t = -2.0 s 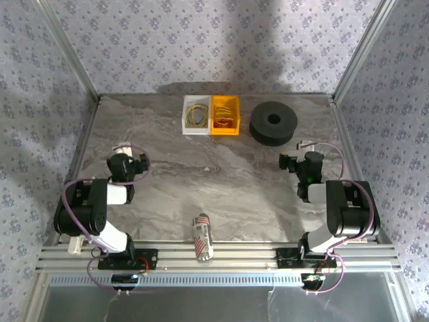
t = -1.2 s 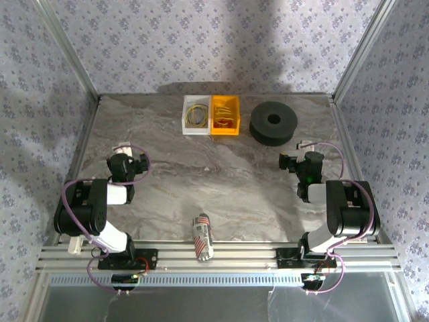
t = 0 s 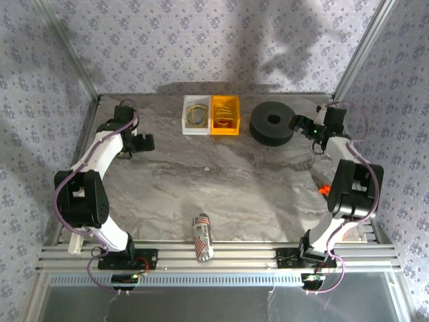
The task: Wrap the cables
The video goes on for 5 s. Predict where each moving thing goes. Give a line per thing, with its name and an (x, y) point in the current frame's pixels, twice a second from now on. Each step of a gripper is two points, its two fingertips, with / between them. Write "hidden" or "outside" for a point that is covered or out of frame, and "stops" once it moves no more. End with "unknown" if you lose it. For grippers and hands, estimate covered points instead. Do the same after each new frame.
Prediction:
dark grey spool: (273, 124) (273, 124) (271, 122) (271, 126) (249, 149) (222, 161) (214, 162) (209, 170) stops
robot's left gripper: (125, 149)/(148, 146) (129, 157)/(153, 154) (129, 158)/(153, 155) (129, 158)/(153, 155) (130, 157)/(153, 155) (131, 157)/(155, 155) (131, 155)/(154, 154) stops
robot's right gripper: (292, 122)/(310, 131) (281, 124)/(293, 135) (284, 123)/(288, 127) (278, 120)/(281, 122) (260, 142)/(260, 142) (232, 156)/(232, 157) (230, 154)/(231, 154) (229, 168)/(232, 169) (228, 160)/(249, 159) (217, 120)/(234, 115) (217, 110)/(228, 106)

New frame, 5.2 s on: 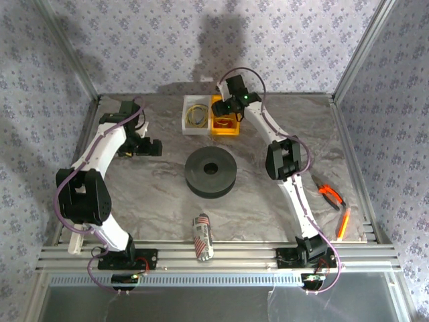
robot's right gripper: (215, 110)/(226, 106) (218, 110)/(226, 107) (219, 108)/(223, 107) (219, 106)/(219, 106) (215, 106)/(221, 102) (218, 105)/(224, 103) (215, 107)/(220, 105) (216, 112)/(221, 110) (218, 110)/(219, 110) (218, 106)/(218, 106) (219, 94)/(219, 93)

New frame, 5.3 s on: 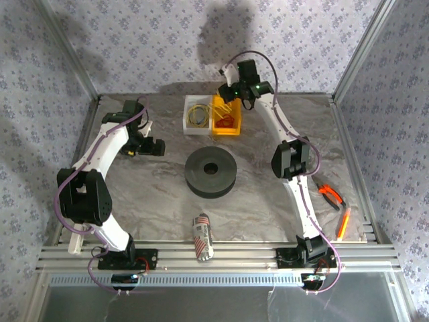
yellow cable: (220, 109) (214, 112) (202, 115) (199, 118) (196, 120) (193, 121) (191, 119) (195, 117) (199, 117) (201, 115) (208, 107)
robot's left gripper: (136, 153)/(160, 154) (152, 133)/(173, 130) (178, 127)/(192, 124) (181, 127)/(190, 125) (184, 128)/(187, 128) (182, 129)/(183, 129) (177, 124)/(177, 124) (183, 123)/(184, 123) (187, 123)/(188, 123) (188, 125)/(188, 125) (153, 116)/(153, 116)
robot's right gripper: (220, 91)/(220, 91) (212, 95)/(212, 95) (201, 99)/(201, 98) (195, 101)/(195, 101) (193, 100)/(193, 100) (193, 108)/(193, 108) (217, 101)/(229, 98) (211, 107)/(219, 108) (206, 107)/(212, 108) (212, 107)/(213, 107) (268, 99)/(269, 99)

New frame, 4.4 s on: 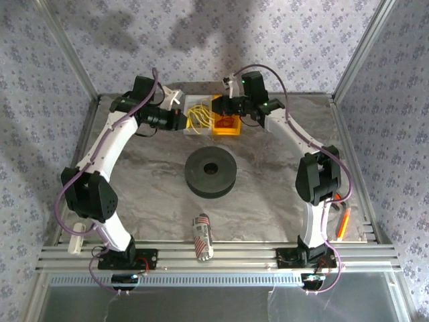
yellow cable: (200, 117) (206, 107) (219, 105) (219, 106) (218, 109) (215, 114) (209, 125) (203, 125) (199, 120) (205, 112) (218, 111)
robot's left gripper: (188, 125)/(188, 125) (161, 119)/(162, 119) (124, 101)/(124, 101) (95, 96)/(95, 96) (79, 100)/(79, 100) (69, 100)/(70, 100) (122, 93)/(122, 93) (138, 78)/(138, 78) (133, 73)/(134, 73) (129, 64)/(129, 64) (137, 68)/(138, 68)
robot's right gripper: (210, 107)/(210, 107) (254, 101)/(254, 101) (319, 119)/(320, 119) (351, 128)/(351, 129) (364, 135)/(364, 135) (370, 140)/(371, 141) (305, 116)/(306, 116) (295, 120)/(303, 122) (284, 114)/(309, 120) (287, 111)/(312, 119) (211, 106)/(233, 96)

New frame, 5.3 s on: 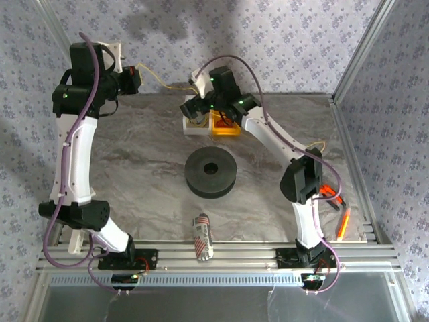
dark grey spool: (210, 172) (210, 172) (210, 172) (210, 172) (210, 172) (210, 172) (213, 172) (200, 162) (161, 153) (145, 153) (145, 153)
yellow cable: (231, 117) (229, 121) (224, 127) (222, 138) (224, 137) (225, 136) (225, 136) (226, 137) (226, 137) (226, 137) (230, 143)
robot's left gripper: (138, 76)/(138, 76) (139, 84)/(140, 84) (139, 84)/(140, 84) (123, 106)/(140, 103) (151, 158)/(167, 154) (185, 167)/(198, 163) (192, 169)/(201, 167) (193, 156)/(193, 156) (154, 146)/(155, 146) (148, 144)/(153, 145) (117, 124)/(137, 126)
robot's right gripper: (183, 106)/(200, 91) (163, 95)/(174, 80) (166, 97)/(167, 96) (165, 99)/(166, 98) (170, 96)/(170, 95) (170, 95)/(170, 95) (171, 97)/(171, 96) (171, 97)/(172, 96) (172, 94)/(172, 93) (171, 94)/(172, 93) (172, 98)/(172, 97)

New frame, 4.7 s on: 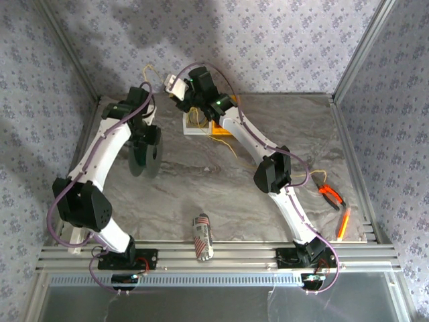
dark grey spool: (145, 152) (145, 153) (144, 156) (141, 168) (141, 178) (141, 167) (140, 157) (139, 149) (139, 145) stops
yellow cable: (226, 137) (233, 147) (237, 155) (239, 157) (239, 157) (240, 158) (241, 160) (242, 161) stops
robot's left gripper: (142, 138)/(155, 140) (93, 132)/(116, 131) (107, 143)/(128, 139) (113, 141)/(131, 137) (136, 165)/(138, 165) (132, 149)/(133, 149) (129, 137)/(131, 137) (129, 134)/(131, 134) (127, 132)/(129, 132) (124, 129)/(130, 129) (111, 123)/(126, 120)
robot's right gripper: (171, 94)/(172, 93) (170, 111)/(171, 111) (166, 134)/(167, 134) (167, 135)/(167, 134) (169, 133)/(169, 132) (172, 130)/(173, 129) (174, 125)/(174, 124) (174, 130)/(175, 129) (176, 134)/(176, 133) stops

